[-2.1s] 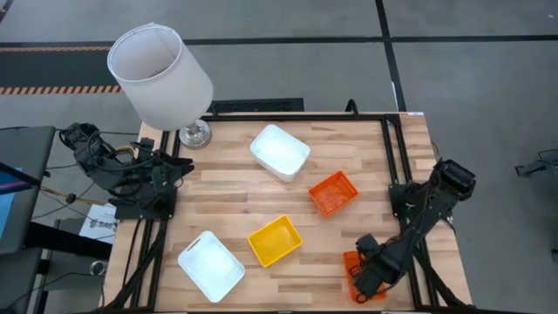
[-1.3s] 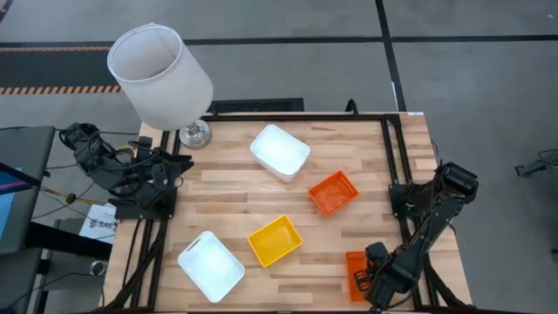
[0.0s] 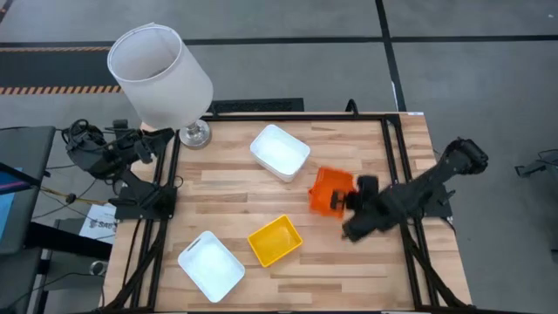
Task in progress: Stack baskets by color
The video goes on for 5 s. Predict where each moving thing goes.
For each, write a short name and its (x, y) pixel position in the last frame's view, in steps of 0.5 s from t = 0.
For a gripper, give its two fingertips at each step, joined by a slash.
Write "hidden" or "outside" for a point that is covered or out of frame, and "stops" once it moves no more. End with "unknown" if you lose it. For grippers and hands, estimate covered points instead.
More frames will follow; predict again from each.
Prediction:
orange basket: (332, 192) (337, 187) (342, 182) (345, 179) (342, 182) (339, 185) (338, 188) (338, 190) stops
robot's left gripper: (173, 129)/(175, 133) (165, 120)/(167, 120) (162, 118)/(164, 116) stops
robot's right gripper: (346, 199)/(346, 199) (356, 164)/(356, 164) (339, 178)/(340, 178) (363, 179)/(363, 179) (347, 163)/(347, 162) (339, 171)/(339, 171) (337, 177)/(336, 176) (338, 179)/(337, 178) (339, 181)/(337, 179) (339, 182)/(333, 178) (336, 184)/(330, 180)

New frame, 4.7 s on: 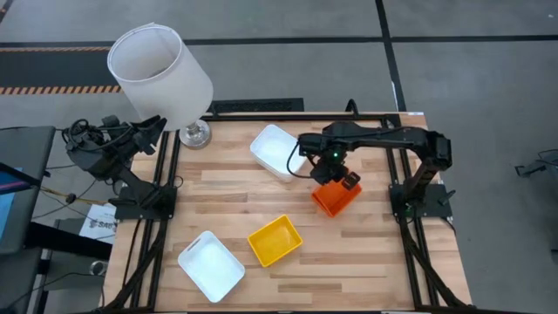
white basket: (211, 266) (211, 266) (211, 266) (211, 266) (211, 266) (209, 265) (220, 252) (225, 249) (228, 244) (231, 237) (234, 228)
robot's left gripper: (161, 116)/(167, 119) (161, 117)/(167, 120) (171, 127)/(174, 130) (188, 215)/(189, 225) (191, 258)/(200, 264) (188, 288)/(201, 291) (200, 241)/(213, 243) (200, 211)/(213, 216) (199, 271)/(210, 275) (211, 302)/(221, 306) (215, 241)/(227, 246)
robot's right gripper: (334, 181)/(328, 176) (334, 184)/(329, 180) (323, 178)/(321, 175) (306, 194)/(306, 190) (304, 214)/(303, 210) (306, 224)/(305, 220) (300, 221)/(299, 217) (274, 211)/(273, 207) stops

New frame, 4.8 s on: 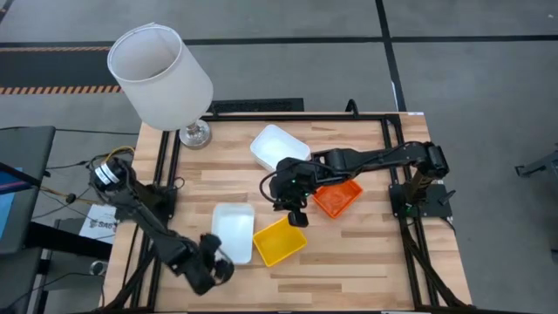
white basket: (233, 233) (235, 220) (237, 207) (238, 194) (233, 176) (232, 161) (248, 155) (263, 149) (273, 145) stops
robot's left gripper: (216, 262)/(228, 267) (218, 221)/(230, 227) (211, 218)/(222, 226) (208, 218)/(219, 224) (198, 196)/(207, 199) (185, 162)/(188, 161) (183, 159)/(186, 158) (182, 159)/(186, 158) (182, 159)/(186, 158) (182, 159)/(187, 158) (183, 172)/(187, 173)
robot's right gripper: (274, 212)/(273, 207) (267, 215)/(266, 211) (261, 218)/(253, 208) (260, 204)/(252, 197) (253, 204)/(253, 204) (244, 168)/(244, 168) (271, 151)/(271, 151) (271, 162)/(271, 162) (267, 162)/(267, 161) (266, 166)/(270, 159) (292, 147)/(297, 134)

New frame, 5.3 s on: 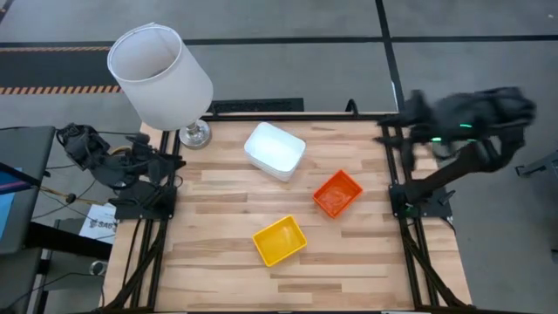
robot's left gripper: (183, 158)/(186, 162) (178, 151)/(176, 161) (163, 192)/(147, 207) (162, 225)/(142, 236) (178, 229)/(161, 242) (186, 225)/(172, 238) (200, 221)/(189, 236) (203, 226)/(191, 240) (205, 225)/(194, 239) (211, 212)/(203, 227) (216, 202)/(210, 216)
robot's right gripper: (364, 144)/(367, 128) (373, 161)/(377, 147) (378, 190)/(374, 175) (388, 213)/(378, 198) (376, 217)/(369, 202) (381, 231)/(371, 217) (378, 233)/(369, 219) (376, 234)/(368, 220) (370, 212)/(365, 197) (355, 197)/(352, 183) (354, 195)/(351, 182)

